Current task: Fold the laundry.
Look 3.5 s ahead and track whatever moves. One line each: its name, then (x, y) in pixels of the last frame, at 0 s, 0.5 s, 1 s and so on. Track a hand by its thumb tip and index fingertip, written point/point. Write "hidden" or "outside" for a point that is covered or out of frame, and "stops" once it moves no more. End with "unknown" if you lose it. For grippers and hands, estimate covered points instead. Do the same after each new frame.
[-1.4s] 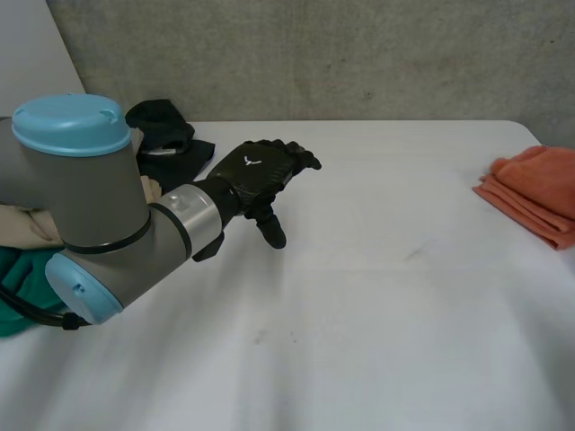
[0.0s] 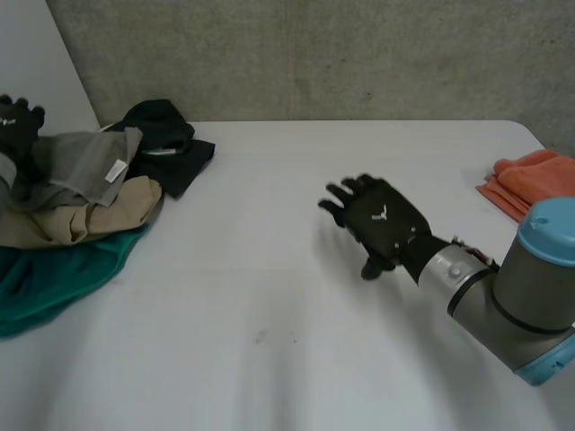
grey towel: (74, 171) (169, 174) (271, 234) (292, 249) (296, 247) (301, 244) (308, 247) (314, 254)
black garment: (135, 152) (132, 152) (131, 152) (131, 152) (134, 154) (137, 157) (149, 163) (164, 169)
beige garment: (76, 214) (76, 214) (76, 214) (76, 214) (83, 217) (92, 220) (111, 234) (133, 251)
left black robot hand: (38, 178)/(40, 110) (203, 176)/(219, 129) (259, 189)/(282, 102) (127, 238)/(157, 168) (115, 234)/(143, 172) (142, 215)/(168, 154) (167, 213)/(184, 146) (179, 227)/(186, 149)
right black robot hand: (367, 275)/(320, 203) (418, 251)/(383, 177) (441, 248)/(412, 174) (407, 321)/(370, 245) (438, 292)/(400, 221) (488, 234)/(452, 169) (474, 245)/(438, 181) (408, 314)/(369, 247)

